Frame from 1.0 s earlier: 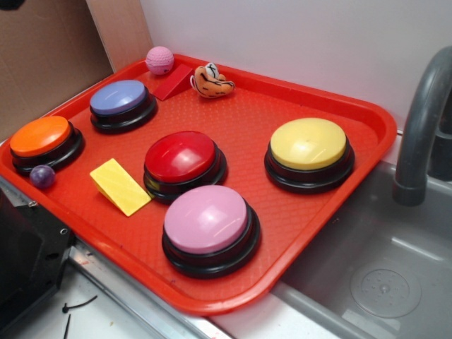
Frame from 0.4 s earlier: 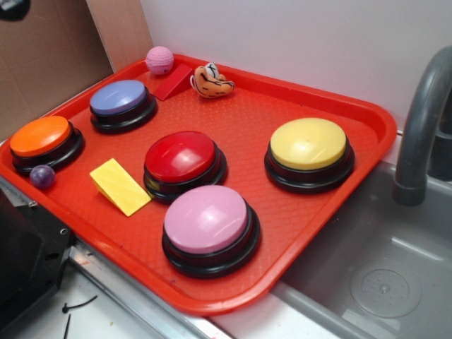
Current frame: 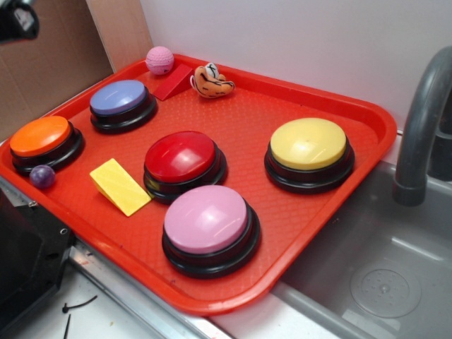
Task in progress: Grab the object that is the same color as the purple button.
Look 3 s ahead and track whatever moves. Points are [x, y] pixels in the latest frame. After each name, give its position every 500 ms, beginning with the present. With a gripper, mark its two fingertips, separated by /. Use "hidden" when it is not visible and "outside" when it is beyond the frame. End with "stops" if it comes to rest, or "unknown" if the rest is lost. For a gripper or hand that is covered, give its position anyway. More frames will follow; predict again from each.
small purple ball: [42, 177] [42, 177] [42, 177] [43, 175] [44, 174] [39, 175] [33, 171]
robot's right gripper: outside/[14, 41] outside/[39, 90] outside/[58, 140] [4, 173]/[60, 170] [14, 176]/[61, 175] [24, 179]/[54, 178] [21, 135]/[54, 131]

